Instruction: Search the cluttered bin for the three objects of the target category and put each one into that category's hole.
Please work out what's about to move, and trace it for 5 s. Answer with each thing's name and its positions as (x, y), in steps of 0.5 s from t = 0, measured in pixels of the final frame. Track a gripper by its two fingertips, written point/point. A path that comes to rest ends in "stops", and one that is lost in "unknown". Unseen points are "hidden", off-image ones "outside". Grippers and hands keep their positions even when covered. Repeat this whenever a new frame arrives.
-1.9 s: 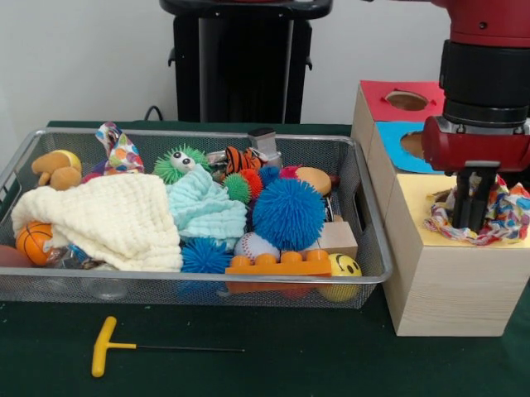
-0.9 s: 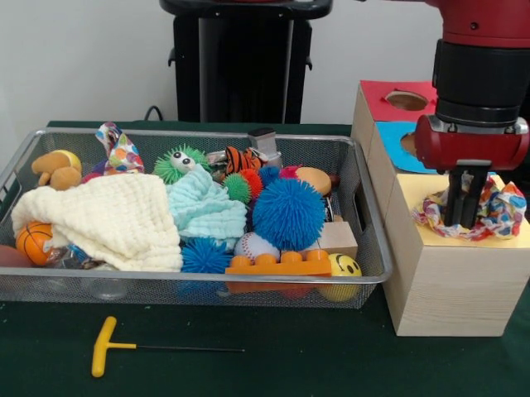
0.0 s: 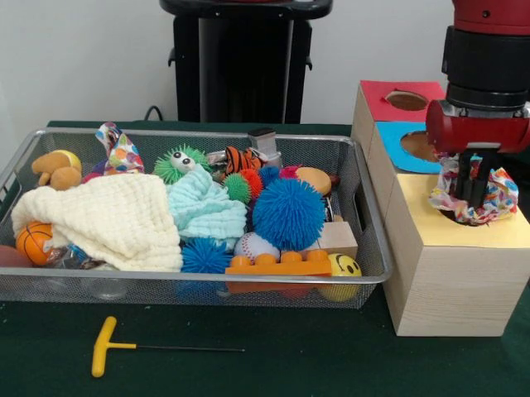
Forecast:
crumpled polka-dot wrapping paper: (474, 192) (485, 178) (485, 194) (484, 205) stops
gripper: (466, 207)/(466, 207) (497, 190)/(497, 190) (497, 211)/(497, 211) (497, 224)/(497, 224) (497, 224)/(497, 224) (497, 223)/(497, 223) stops

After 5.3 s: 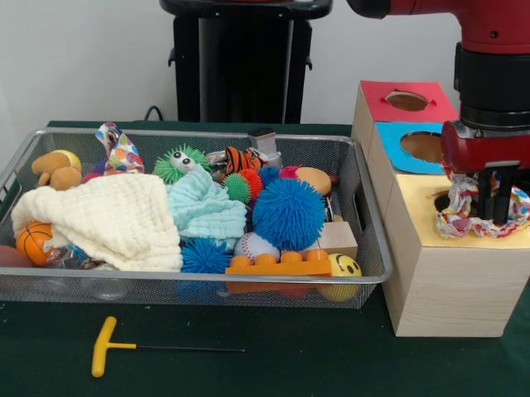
crumpled polka-dot wrapping paper: (481, 206) (481, 206) (481, 206) (479, 205) (471, 205) (465, 199) (463, 191) (461, 195) (460, 201) stops
gripper: (493, 222)/(493, 222) (492, 221)/(492, 221) (492, 221)/(492, 221) (490, 221)/(490, 221) (478, 222)/(478, 222) (473, 219)/(473, 219) (472, 207)/(472, 207) (471, 208)/(471, 208) (465, 229)/(465, 229) (466, 231)/(466, 231) (474, 223)/(474, 223)

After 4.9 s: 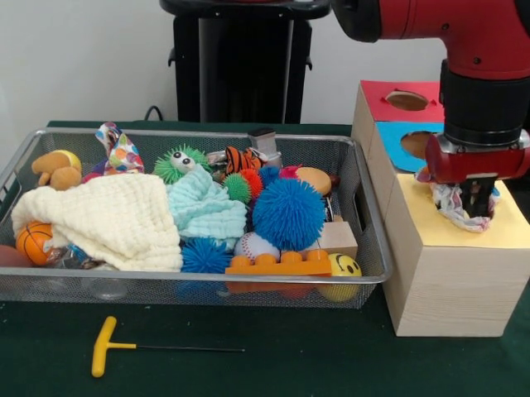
crumpled polka-dot wrapping paper: (462, 200) (464, 192) (463, 184) stops
gripper: (472, 227)/(472, 227) (479, 205)/(479, 205) (487, 189)/(487, 189) (487, 188)/(487, 188) (493, 157)/(493, 157) (510, 112)/(510, 112) (495, 114)/(495, 114) (477, 124)/(477, 124) (478, 131)/(478, 131) (466, 161)/(466, 161) (449, 181)/(449, 181)

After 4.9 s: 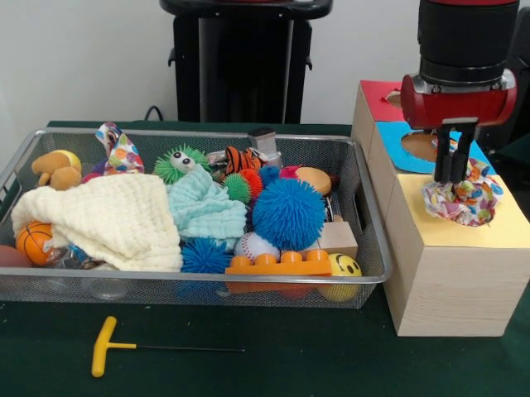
crumpled polka-dot wrapping paper: (462, 188) (464, 189) (465, 190) (467, 194) hidden (464, 208) (461, 194) stops
gripper: (451, 179)/(451, 179) (448, 185)/(448, 185) (456, 190)/(456, 190) (464, 211)/(464, 211) (470, 242)/(470, 242) (472, 253)/(472, 253) (493, 201)/(493, 201) (521, 175)/(521, 175) outside outside outside

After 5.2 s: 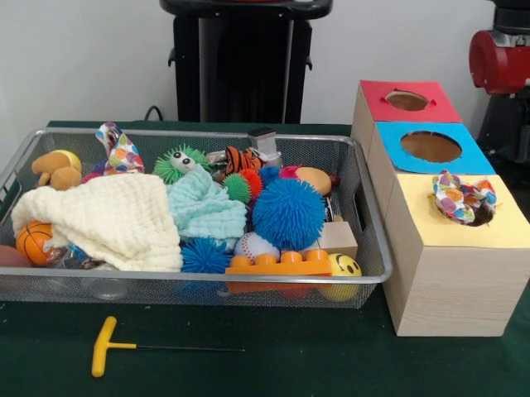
crumpled polka-dot wrapping paper: (464, 198) (464, 198) (464, 198) (464, 198) (464, 198) (464, 199) (466, 200) (467, 201) (468, 201) (468, 207) (467, 214)
gripper: (528, 156)/(528, 156) (513, 160)/(513, 160) (485, 164)/(485, 164) (451, 169)/(451, 169) (439, 176)/(439, 176) (442, 191)/(442, 191) (441, 202)/(441, 202) (451, 196)/(451, 196) (472, 186)/(472, 186) (468, 230)/(468, 230) (461, 252)/(461, 252)

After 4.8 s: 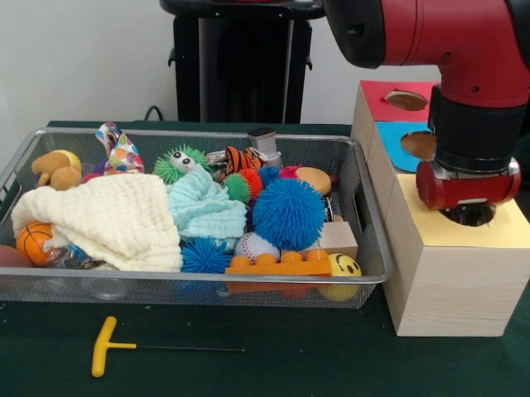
gripper: (460, 251)/(460, 251) (475, 234)/(475, 234) (497, 181)/(497, 181) (510, 133)/(510, 133) (463, 92)/(463, 92) (352, 78)/(352, 78) (264, 88)/(220, 87) (188, 98)/(139, 96) (166, 131)/(121, 129) (189, 156)/(147, 155) (174, 147)/(133, 147)

